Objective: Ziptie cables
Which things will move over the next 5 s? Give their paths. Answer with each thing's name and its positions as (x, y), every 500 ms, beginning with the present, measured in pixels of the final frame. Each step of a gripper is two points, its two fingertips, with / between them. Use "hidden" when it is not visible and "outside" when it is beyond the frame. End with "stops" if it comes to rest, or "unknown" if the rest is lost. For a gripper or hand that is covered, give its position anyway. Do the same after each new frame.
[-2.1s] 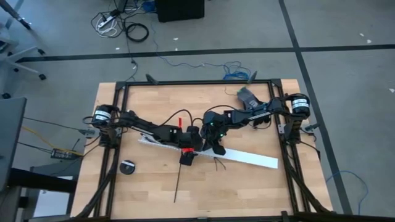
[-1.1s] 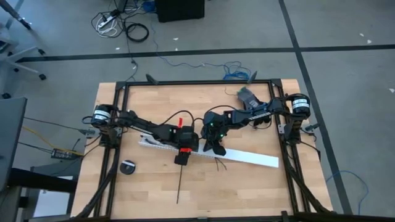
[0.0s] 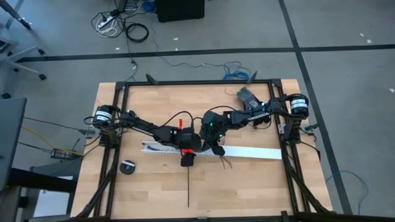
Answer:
robot's left gripper: (197, 145)/(197, 154) (196, 144)/(196, 153) (196, 145)/(196, 154) (196, 145)/(195, 157) (191, 143)/(190, 155) (192, 148)/(191, 154) (195, 148)/(194, 155) (196, 148)/(196, 155) (196, 146)/(193, 159) (187, 143)/(185, 156) (187, 144)/(186, 154)
robot's right gripper: (202, 150)/(202, 150) (205, 147)/(205, 147) (210, 148)/(210, 148) (210, 149)/(210, 149) (210, 149)/(210, 149) (210, 150)/(210, 150) (208, 150)/(208, 150) stops

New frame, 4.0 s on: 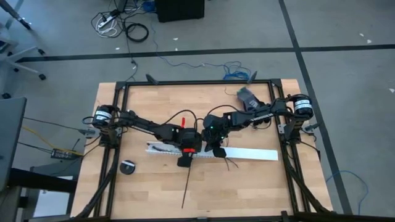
robot's left gripper: (196, 146)/(193, 159) (187, 143)/(185, 156) (187, 144)/(186, 154) (189, 146)/(188, 154) (191, 147)/(189, 157) (195, 146)/(194, 158) (197, 147)/(196, 157) stops

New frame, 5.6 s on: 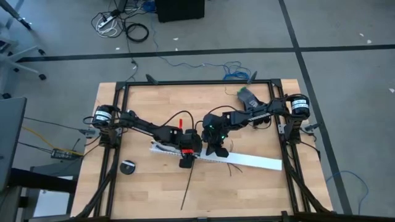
robot's left gripper: (198, 148)/(197, 157) (200, 148)/(198, 157) (201, 149)/(199, 159) (201, 150)/(199, 159) (201, 151)/(199, 159) (201, 150)/(199, 159) (199, 148)/(197, 158) (197, 147)/(194, 157) (190, 147)/(187, 157) (191, 148)/(188, 157) (193, 148)/(191, 157)

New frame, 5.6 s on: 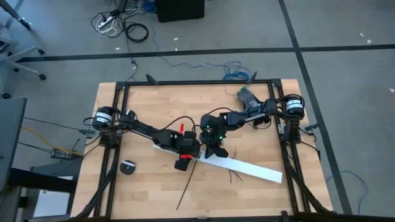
white slotted cable duct: (217, 159) (215, 154) (212, 148) (209, 142) (209, 142) (209, 141) (210, 142) stops
long black zip tie: (191, 176) (192, 174) (194, 171) (196, 168) stops
bag of black zip ties: (254, 106) (254, 106) (254, 105) (254, 105) (253, 101) (252, 97) stops
robot's left gripper: (195, 149)/(193, 157) (196, 149)/(194, 158) (194, 148)/(193, 157) (186, 143)/(188, 151) (187, 144)/(189, 151) (187, 144)/(189, 153) (188, 143)/(189, 155) (185, 141)/(186, 153) (189, 141)/(190, 152) stops
robot's right gripper: (206, 158)/(206, 158) (205, 158)/(205, 158) (204, 151)/(204, 151) (207, 143)/(207, 143) (207, 140)/(207, 140) (207, 144)/(207, 144) (209, 145)/(209, 145) stops

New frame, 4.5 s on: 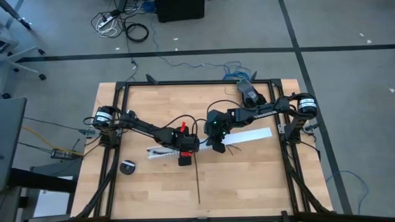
robot's left gripper: (190, 142)/(191, 151) (191, 142)/(192, 151) (192, 142)/(193, 151) (193, 142)/(193, 151) (193, 142)/(194, 151) (194, 143)/(194, 151) (194, 142)/(194, 152) (198, 142)/(198, 154) stops

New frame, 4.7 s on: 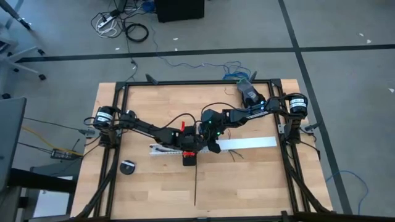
robot's left gripper: (198, 141)/(198, 151) (195, 139)/(196, 151) (189, 139)/(189, 151) (189, 140)/(189, 152) (190, 140)/(190, 150) (189, 140)/(190, 149) (189, 141)/(189, 150) (190, 142)/(191, 151) stops
robot's right gripper: (202, 149)/(202, 149) (202, 149)/(202, 149) (202, 149)/(202, 149) (202, 149)/(202, 149) (202, 150)/(202, 150) (205, 144)/(205, 144) (206, 146)/(206, 146) (203, 146)/(203, 146) (202, 142)/(202, 142) (207, 142)/(207, 142) (203, 143)/(203, 143)

